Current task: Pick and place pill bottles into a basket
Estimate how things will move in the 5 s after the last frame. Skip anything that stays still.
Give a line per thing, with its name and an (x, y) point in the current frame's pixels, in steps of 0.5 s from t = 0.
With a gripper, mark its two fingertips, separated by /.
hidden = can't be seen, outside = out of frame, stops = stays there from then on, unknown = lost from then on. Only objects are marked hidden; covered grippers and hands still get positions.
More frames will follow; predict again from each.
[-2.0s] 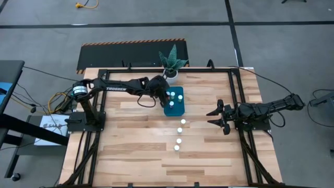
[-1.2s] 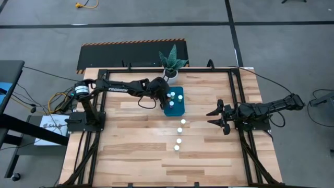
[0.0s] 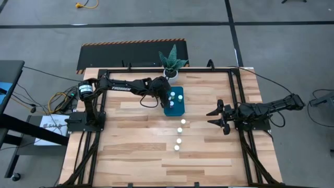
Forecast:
robot's left gripper: (168, 92)/(170, 97) (166, 80)/(168, 85) (138, 78)/(140, 84) (107, 79)/(108, 86) (98, 92)/(97, 97) (111, 105)/(108, 112) (121, 109)/(118, 115) (126, 112)/(124, 117) (130, 115)/(128, 120) stops

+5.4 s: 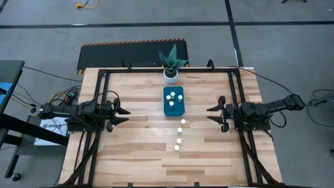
robot's right gripper: (207, 116)/(206, 111) (210, 107)/(209, 104) (215, 95)/(214, 93) (207, 105)/(207, 99) (198, 109)/(198, 101) (187, 121)/(188, 114) (185, 125)/(186, 120) (184, 122)/(185, 115) (183, 124)/(184, 117) (181, 126)/(182, 120) (180, 123)/(181, 120)

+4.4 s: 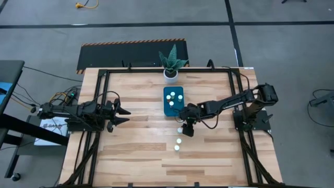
pill bottle with white cap: (183, 123) (182, 121) (177, 116) (178, 100) (178, 100) (177, 102) (177, 104) (177, 106) stops
robot's right gripper: (181, 126)/(183, 120) (181, 124)/(181, 120) (176, 118)/(176, 114) (176, 101)/(177, 97) (176, 103)/(177, 99) (176, 103)/(176, 99) (175, 105)/(176, 102) (175, 106)/(176, 102) (176, 106)/(177, 101) (177, 114)/(177, 107) (181, 135)/(181, 129)

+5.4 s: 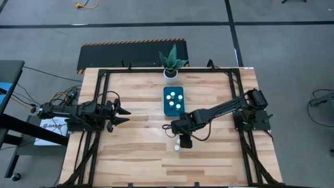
robot's right gripper: (180, 137)/(180, 131) (178, 133)/(179, 126) (179, 132)/(179, 124) (178, 134)/(178, 127) (179, 131)/(179, 127) (174, 119)/(175, 115) (171, 105)/(172, 101) (171, 109)/(172, 106) (172, 113)/(172, 110) (175, 111)/(175, 108) (176, 112)/(176, 107)

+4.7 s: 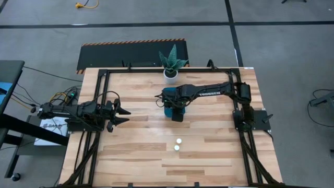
green pill bottle with white cap: (177, 148) (177, 148) (177, 148) (177, 148) (177, 148) (177, 148) (178, 150) (182, 153) (185, 157) stops
robot's right gripper: (176, 111)/(176, 108) (175, 112)/(175, 107) (168, 111)/(169, 104) (175, 138)/(174, 131) (183, 145)/(181, 139) (179, 146)/(177, 139) (178, 146)/(176, 139) (179, 146)/(176, 139) (179, 143)/(178, 139) (171, 132)/(170, 128) (165, 110)/(165, 107)

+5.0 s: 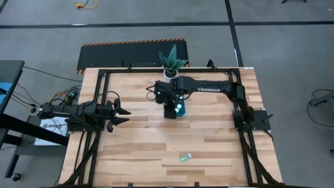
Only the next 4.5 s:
robot's right gripper: (165, 110)/(165, 107) (168, 109)/(168, 105) (168, 112)/(168, 109) (169, 113)/(168, 109) (168, 114)/(168, 108) (166, 113)/(165, 107) (181, 146)/(178, 140) (188, 161)/(185, 154) (190, 161)/(186, 154) (191, 163)/(189, 158)

